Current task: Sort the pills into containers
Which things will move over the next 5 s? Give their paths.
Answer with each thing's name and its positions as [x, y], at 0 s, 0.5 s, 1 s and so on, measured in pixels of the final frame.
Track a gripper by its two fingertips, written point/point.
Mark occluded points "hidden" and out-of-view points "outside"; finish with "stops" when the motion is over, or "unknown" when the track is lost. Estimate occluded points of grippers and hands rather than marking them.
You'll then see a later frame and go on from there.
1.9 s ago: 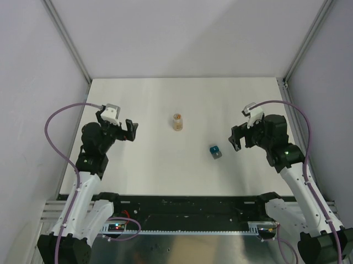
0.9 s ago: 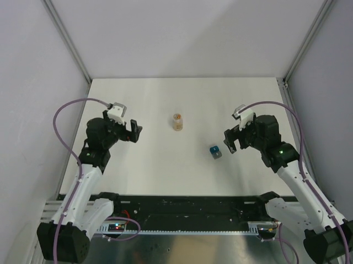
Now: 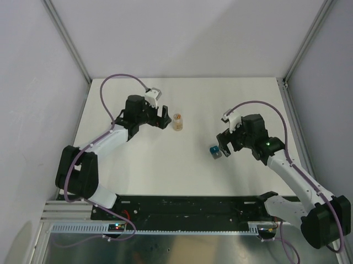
teal and grey pill box: [216, 152] hidden hidden hidden [208, 148] [195, 143] [196, 146] [198, 150] stops
robot's left gripper: [157, 114]/[171, 120] [157, 113]/[172, 119] [155, 113]/[170, 119] [154, 114]/[168, 121] [160, 120]/[172, 132] [187, 123]/[189, 141] [195, 135]/[193, 153] [198, 143]/[196, 154] [198, 144]/[197, 152] [199, 145]/[198, 153] [198, 142]/[198, 150]
robot's right gripper: [219, 147]/[233, 136] [214, 158]/[226, 148] [213, 161]/[223, 154] [212, 159]/[219, 154] [209, 152]/[213, 146] [198, 151]/[199, 142] [199, 157]/[199, 148] [201, 159]/[200, 149] [201, 158]/[201, 149] [200, 159]/[200, 151] [199, 155]/[199, 148]

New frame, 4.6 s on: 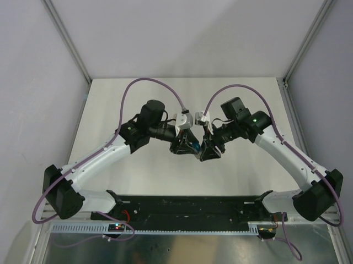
teal and grey pill box: [198, 150] [199, 147] [201, 145] [202, 142] [202, 142] [202, 144] [203, 146] [203, 146] [201, 146] [205, 145] [206, 145]
robot's left gripper: [199, 145]/[199, 153] [197, 141]/[198, 149] [198, 138]/[199, 147] [200, 137]/[202, 145] [201, 137]/[203, 145] [201, 136]/[202, 152] [204, 141]/[204, 150] [203, 142]/[203, 150] [201, 142]/[201, 151] [199, 143]/[199, 158] [201, 130]/[204, 150]
robot's right gripper: [200, 159]/[200, 151] [199, 154]/[200, 147] [201, 152]/[203, 142] [201, 154]/[204, 138] [201, 150]/[202, 142] [202, 152]/[203, 144] [202, 154]/[203, 146] [202, 155]/[202, 147] [200, 156]/[200, 148] [204, 153]/[206, 146] [204, 156]/[205, 149]

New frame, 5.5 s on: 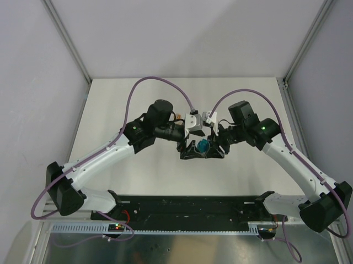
teal and grey pill box: [206, 147] [207, 148] [209, 149] [210, 150] stops
robot's left gripper: [205, 137]/[205, 156] [207, 141]/[206, 155] [209, 147]/[207, 157] [209, 143]/[208, 159] [208, 148]/[208, 156] [208, 149]/[208, 156] [208, 149]/[208, 156] [210, 149]/[208, 164] [210, 152]/[209, 158] [212, 147]/[211, 157] [210, 148]/[210, 161]
robot's right gripper: [205, 156]/[206, 148] [206, 157]/[208, 149] [209, 157]/[210, 150] [209, 157]/[211, 150] stops

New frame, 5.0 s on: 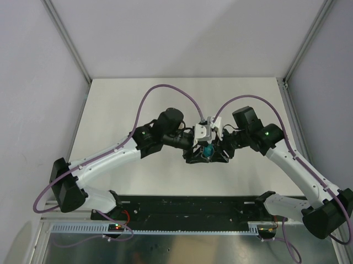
robot's left gripper: [210, 148]/[210, 161] [211, 153]/[211, 155] [212, 154]/[212, 154] [210, 155]/[210, 155] [210, 156]/[210, 156] [210, 157]/[210, 157] [210, 155]/[210, 159] [210, 149]/[210, 163] [211, 154]/[209, 168] [210, 161]/[208, 172] [206, 144]/[206, 163]

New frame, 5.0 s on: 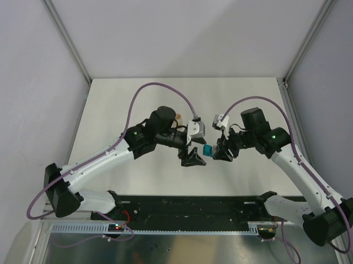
teal and grey pill box: [211, 151] [210, 150] [207, 141] [208, 140] [208, 141] [208, 142] [208, 142] [207, 145] [207, 149] stops
robot's left gripper: [206, 144]/[206, 163] [193, 121]/[200, 133] [199, 127]/[205, 131] [205, 135]/[208, 137] [206, 135]/[208, 136] [207, 137]/[208, 138] [205, 135]/[207, 136] [205, 139]/[206, 140] [207, 142]/[208, 144] stops
robot's right gripper: [214, 157]/[216, 149] [213, 154]/[215, 145] [211, 144]/[214, 135] [212, 142]/[215, 133] [212, 142]/[216, 133] [211, 146]/[218, 130] [216, 153]/[223, 136] [216, 146]/[224, 131] [212, 147]/[216, 136] [212, 147]/[213, 144] [213, 146]/[213, 145]

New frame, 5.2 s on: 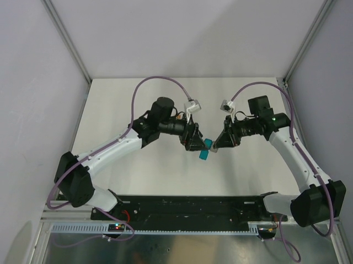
teal and grey pill box: [208, 148] [210, 142] [211, 142] [213, 143] [215, 143] [217, 141] stops
robot's left gripper: [203, 137]/[208, 148] [189, 122]/[197, 133] [189, 123]/[197, 134] [189, 123]/[196, 134] [187, 122]/[195, 133] [178, 114]/[191, 125] [171, 110]/[186, 118] [170, 112]/[185, 120] [170, 117]/[183, 124] [173, 116]/[182, 121] [176, 116]/[182, 120]
robot's right gripper: [214, 145]/[215, 144] [215, 140]/[216, 139] [216, 140]/[217, 140] [216, 142]/[221, 142] [218, 142]/[225, 142] [221, 138]/[228, 138] [223, 128]/[232, 124] [225, 128]/[238, 121] [228, 127]/[245, 118] stops

